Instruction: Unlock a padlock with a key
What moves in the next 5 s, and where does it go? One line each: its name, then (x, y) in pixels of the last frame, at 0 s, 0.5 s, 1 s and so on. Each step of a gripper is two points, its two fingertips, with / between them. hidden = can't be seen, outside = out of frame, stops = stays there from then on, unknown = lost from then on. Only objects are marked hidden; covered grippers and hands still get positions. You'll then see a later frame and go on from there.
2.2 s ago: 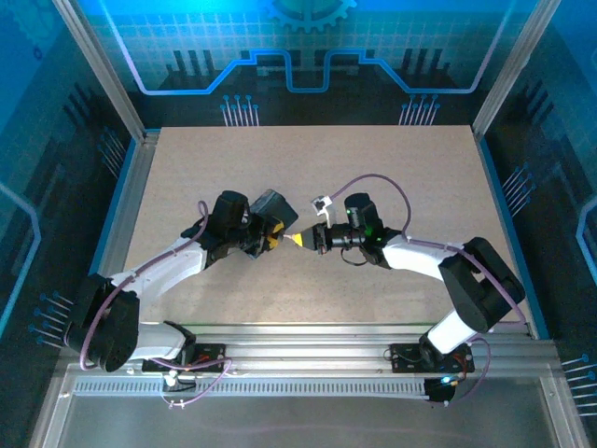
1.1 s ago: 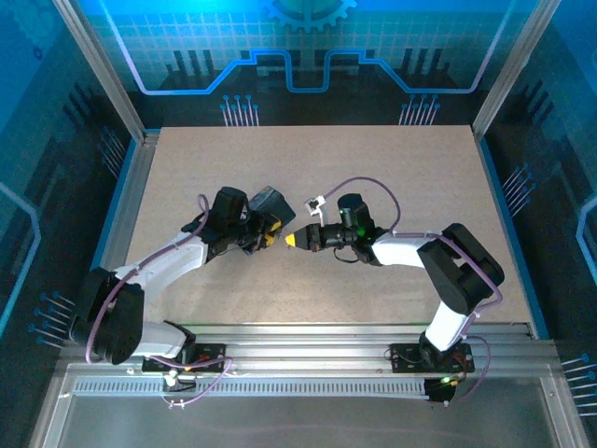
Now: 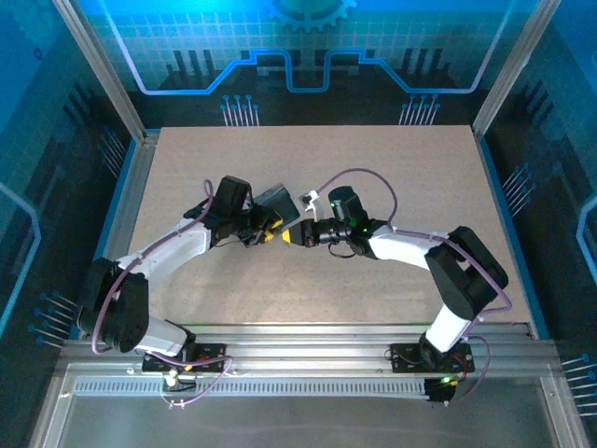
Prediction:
blue patterned tin box: (267, 215) (262, 216) (258, 225) (256, 230) (255, 229) (255, 228) (255, 228) (256, 228) (254, 226) stops
robot's left gripper: (275, 226)/(279, 220) (275, 227)/(278, 221) (270, 234)/(273, 227) (268, 237)/(272, 230) (269, 237)/(272, 230) (270, 236)/(273, 229) (270, 235)/(274, 228) (271, 233)/(274, 226) (271, 230)/(274, 223) (273, 227)/(275, 223) (270, 232)/(276, 221)
robot's right gripper: (284, 233)/(284, 233) (282, 231)/(282, 231) (293, 226)/(298, 221) (294, 241)/(298, 233) (284, 242)/(285, 233) (282, 241)/(283, 234) (280, 239)/(281, 232) (281, 236)/(282, 232) (281, 231)/(281, 230) (284, 228)/(284, 228) (289, 232)/(289, 232)

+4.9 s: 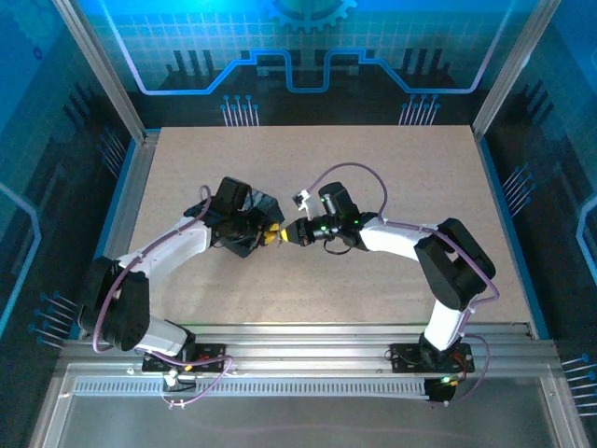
small black padlock: (272, 233) (282, 243) (282, 245) (281, 245) (275, 241) (274, 242) (274, 241) (274, 239) (277, 235) (283, 229) (302, 217)
silver keys on a ring: (281, 238) (294, 251) (297, 255) (293, 256) (283, 256) (281, 257) (282, 256) (284, 256) (284, 253) (285, 248) (295, 236)
robot's left gripper: (272, 230)/(275, 224) (252, 214)/(262, 203) (226, 215)/(240, 208) (214, 219)/(227, 212) (216, 224)/(228, 218) (216, 225)/(227, 218) (216, 225)/(227, 218) (215, 226)/(226, 220) (218, 230)/(229, 224) (222, 232)/(233, 226) (221, 229)/(234, 221)
robot's right gripper: (285, 232)/(285, 232) (298, 245)/(303, 244) (284, 243)/(293, 238) (285, 246)/(291, 242) (283, 242)/(287, 242) (279, 238)/(290, 236) (272, 243)/(287, 240) (278, 241)/(286, 239) (280, 241)/(287, 241) (278, 227)/(284, 230) (306, 216)/(315, 222)

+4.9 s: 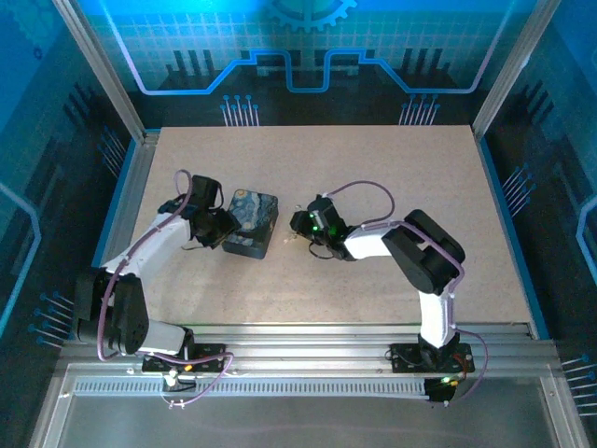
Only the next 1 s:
small black padlock: (298, 217) (318, 219) (318, 219)
silver keys on a ring: (292, 237) (308, 233) (308, 233)
robot's left gripper: (221, 233)/(233, 225) (212, 212)/(237, 202) (189, 217)/(220, 213)
robot's right gripper: (296, 217)/(302, 221) (332, 210)/(360, 216) (382, 218)/(414, 216)

